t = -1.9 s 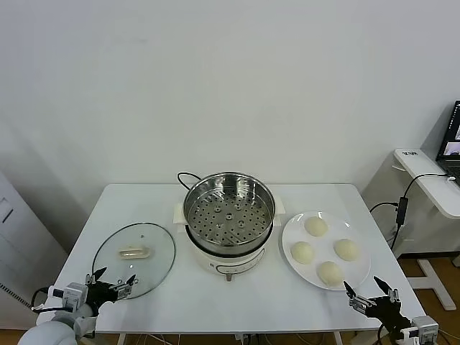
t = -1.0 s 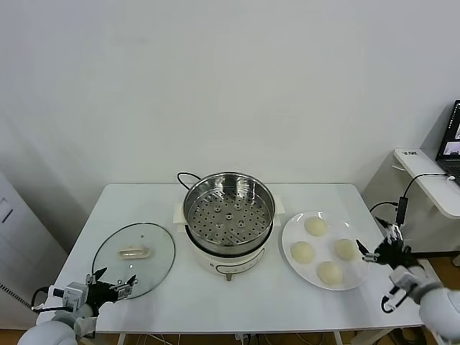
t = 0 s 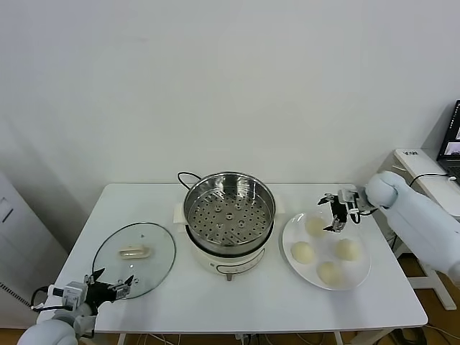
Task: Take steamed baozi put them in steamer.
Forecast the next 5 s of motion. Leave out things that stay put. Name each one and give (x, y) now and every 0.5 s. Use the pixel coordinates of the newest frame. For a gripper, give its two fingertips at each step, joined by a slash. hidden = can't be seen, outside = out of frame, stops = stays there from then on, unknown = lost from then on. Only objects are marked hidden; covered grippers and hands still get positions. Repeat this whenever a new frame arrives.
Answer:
white baozi: (316, 226) (316, 226) (316, 226) (318, 216) (301, 183) (269, 170) (245, 181) (234, 192) (229, 196) stops
robot's right gripper: (320, 210)/(325, 233) (316, 215)/(322, 234) (314, 224)/(319, 235) (317, 211)/(323, 222) (290, 165)/(299, 175) (249, 168)/(262, 174) (238, 185)/(250, 188) (228, 195)/(241, 197) (221, 195)/(241, 200) (240, 173)/(265, 182) (280, 182)/(302, 200)

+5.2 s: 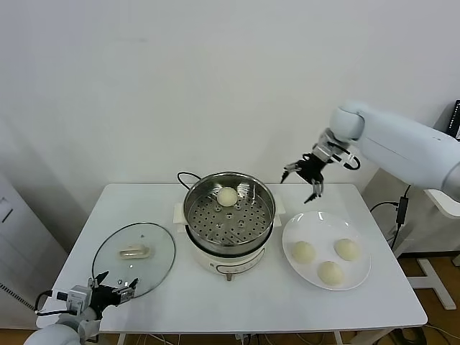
white baozi: (303, 252) (303, 252) (303, 252) (302, 252) (303, 248) (308, 226) (285, 189) (233, 186) (219, 201) (208, 213) (207, 215)
robot's right gripper: (292, 191)/(310, 213) (300, 219)/(312, 242) (300, 238)/(311, 261) (303, 244)/(311, 263) (305, 247)/(310, 256) (310, 214)/(315, 224) (277, 183)/(280, 193) (231, 189)/(232, 200) (216, 205)/(216, 216) (214, 208)/(213, 224) (236, 185)/(237, 209)

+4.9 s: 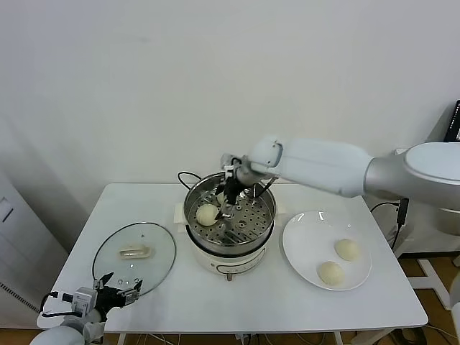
white baozi: (330, 273) (330, 273) (330, 273) (330, 273) (330, 273) (330, 273) (308, 234) (287, 195) (257, 194) (235, 212) (233, 221)
robot's right gripper: (227, 191)/(227, 214) (287, 192)/(294, 216) (326, 224)/(338, 249) (330, 245)/(345, 269) (329, 260)/(343, 284) (327, 267)/(336, 282) (324, 237)/(331, 250) (289, 181)/(297, 194) (241, 190)/(254, 199) (227, 221)/(243, 224) (226, 236)/(242, 236)

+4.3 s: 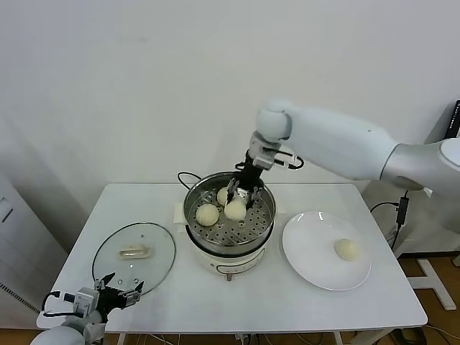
white baozi: (236, 208) (234, 217) (231, 226) (229, 234) stops
white baozi: (346, 249) (346, 249) (346, 249) (346, 249) (346, 249) (346, 249) (346, 249) (346, 249) (346, 249) (339, 234) (326, 214)
robot's right gripper: (229, 212)/(245, 217) (226, 231)/(242, 231) (221, 238)/(242, 238) (223, 207)/(250, 210) (278, 174)/(303, 186) (329, 192)/(349, 211) (344, 220)/(359, 242) (341, 234)/(355, 256) (344, 244)/(353, 261) (345, 241)/(351, 253) (321, 206)/(326, 218)

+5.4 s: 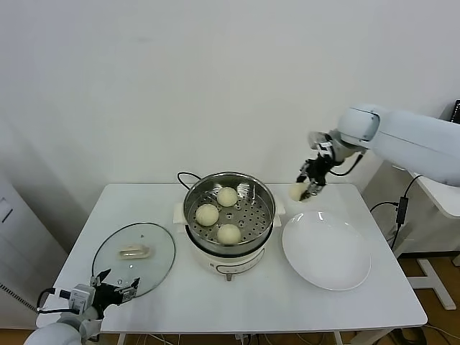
white baozi: (300, 191) (273, 195) (254, 203) (252, 212) stops
robot's left gripper: (110, 272)/(137, 279) (110, 271)/(138, 278) (110, 271)/(138, 278) (110, 272)/(138, 279) (110, 272)/(137, 279) (105, 265)/(133, 271) (103, 257)/(132, 263) (97, 248)/(122, 263) (108, 245)/(123, 265) (120, 243)/(127, 260) (129, 238)/(133, 254)
robot's right gripper: (296, 188)/(300, 200) (264, 188)/(266, 200) (257, 200)/(257, 212) (254, 205)/(254, 222) (254, 190)/(252, 212) (260, 148)/(248, 168) (305, 149)/(283, 160) (346, 190)/(321, 195) (355, 213)/(329, 215) (352, 224)/(326, 226) (353, 230)/(328, 231)

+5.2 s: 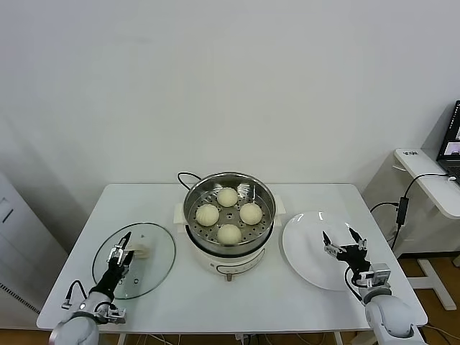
glass lid with cream handle: (134, 260) (130, 259) (119, 245) (114, 222) (139, 207) (169, 198) (198, 196) (217, 200) (222, 203) (227, 206) (229, 208)
robot's left gripper: (129, 234)/(133, 250) (130, 235)/(132, 244) (119, 229)/(120, 230) (108, 200)/(109, 201) (134, 181)/(135, 182) (166, 174)/(167, 176) (196, 171)/(196, 173) (217, 175)/(217, 176) (227, 180)/(227, 181) (229, 184)/(229, 186) (226, 184)/(226, 188)
robot's right gripper: (352, 231)/(327, 233) (356, 229)/(331, 231) (357, 228)/(331, 230) (358, 226)/(332, 228) (359, 224)/(333, 226) (361, 225)/(335, 227) (360, 226)/(334, 228) (360, 227)/(334, 229) stops

